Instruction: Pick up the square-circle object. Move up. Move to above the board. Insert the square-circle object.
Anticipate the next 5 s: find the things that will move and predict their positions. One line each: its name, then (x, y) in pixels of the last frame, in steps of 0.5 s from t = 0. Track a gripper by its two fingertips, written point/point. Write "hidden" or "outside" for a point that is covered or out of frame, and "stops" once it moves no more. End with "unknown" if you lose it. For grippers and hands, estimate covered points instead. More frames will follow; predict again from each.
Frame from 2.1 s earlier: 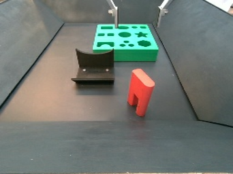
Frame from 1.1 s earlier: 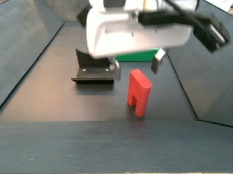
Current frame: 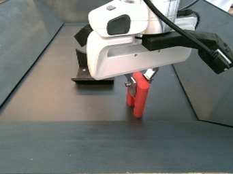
red two-pronged peg: (138, 93) (140, 92) (139, 89) (139, 73) (143, 50) (147, 22) (142, 2) hidden hidden hidden hidden
gripper: (128, 95)/(148, 89) (134, 93)/(147, 89) (131, 91)/(145, 87) (132, 75)/(147, 71) (135, 52)/(152, 49) (140, 17)/(158, 14) outside outside outside outside outside

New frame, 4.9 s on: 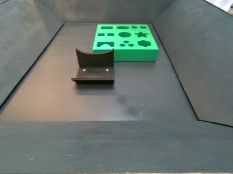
red two-pronged peg: hidden (135, 0) (139, 2) (139, 5) (138, 8) (142, 11) (142, 13) (141, 14) (141, 18) (145, 23) (146, 23)
green board with shaped holes: (125, 42) (125, 42) (125, 42) (125, 42) (125, 42) (125, 42) (125, 42) (125, 42) (127, 42) (131, 42) (133, 41)
gripper: outside outside outside (135, 1)/(139, 3) (136, 5)/(137, 7) (140, 7)/(141, 10) (140, 9)/(142, 12) (138, 10)/(140, 13) (137, 13)/(139, 17) (142, 19)/(144, 22) (144, 19)/(145, 23)

